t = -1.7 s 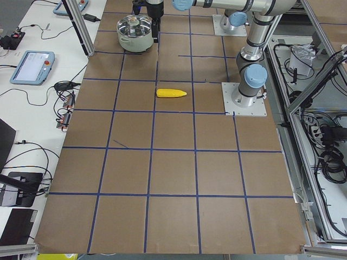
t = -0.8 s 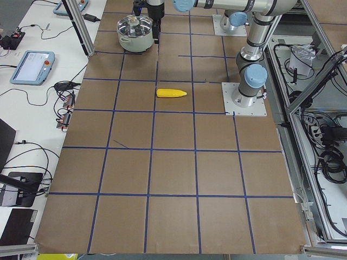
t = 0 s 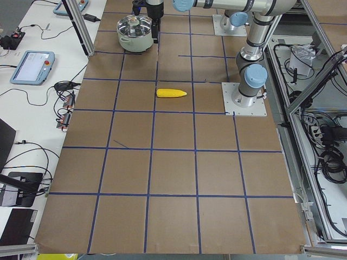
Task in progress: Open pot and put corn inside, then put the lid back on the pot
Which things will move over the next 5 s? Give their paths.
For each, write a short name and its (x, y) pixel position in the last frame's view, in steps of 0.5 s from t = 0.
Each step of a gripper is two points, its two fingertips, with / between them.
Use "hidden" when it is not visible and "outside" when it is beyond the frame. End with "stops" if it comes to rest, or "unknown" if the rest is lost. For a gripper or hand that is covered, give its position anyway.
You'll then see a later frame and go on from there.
robot's right gripper: outside outside outside (148, 3)/outside (137, 13)/(139, 5) (134, 15)/(136, 7) (135, 19)/(137, 11) (136, 20)/(138, 11) (137, 20)/(139, 12) (138, 20)/(139, 15) (137, 19)/(138, 15)

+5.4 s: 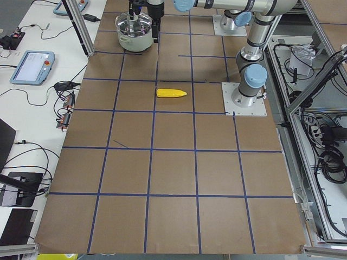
yellow corn cob: (171, 93) (171, 93) (171, 93) (171, 93) (171, 93) (168, 87) (161, 73) (147, 43) (143, 37) (139, 31) (135, 25)
glass pot lid: (133, 22) (139, 10) (148, 1) (163, 0) (168, 0) (171, 0) (171, 0) (171, 0) hidden hidden hidden
robot's left gripper: (156, 43)/(158, 32) (158, 50)/(159, 39) (158, 77)/(160, 66) (162, 93)/(163, 82) (165, 98)/(167, 87) (165, 95)/(166, 90) (156, 73)/(156, 70) (143, 47)/(143, 44) (133, 33)/(134, 30) (131, 29)/(132, 26) (129, 26)/(130, 23)
robot's right gripper: (136, 15)/(137, 10) (140, 3)/outside outside outside outside stops

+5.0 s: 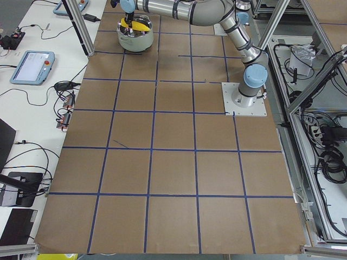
glass pot lid: hidden hidden hidden hidden hidden (144, 8) (141, 13) (137, 19) (135, 22) stops
robot's left gripper: (129, 26)/(130, 23) (126, 25)/(127, 23) (125, 27)/(128, 19) (125, 28)/(129, 19) (130, 34)/(133, 24) (145, 45)/(147, 34) (154, 49)/(155, 38) (153, 44)/(154, 34) stops
robot's right gripper: outside outside outside outside outside outside (142, 8)/(142, 3) (142, 13)/(142, 8) (143, 16)/(142, 11) (140, 17)/(140, 12) (140, 17)/(139, 12)

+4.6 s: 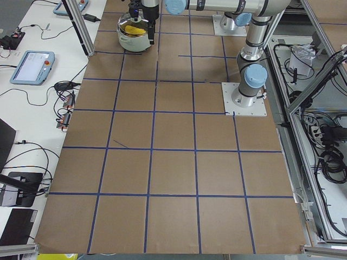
robot's right gripper: (140, 17)/(140, 12) (139, 17)/(139, 12) (139, 18)/(139, 13) (139, 18)/(139, 13) (139, 19)/(139, 14) (139, 19)/(139, 14) (139, 19)/(138, 14) (139, 19)/(139, 14) (137, 18)/(137, 12) (134, 15)/(134, 7) (138, 5)/outside

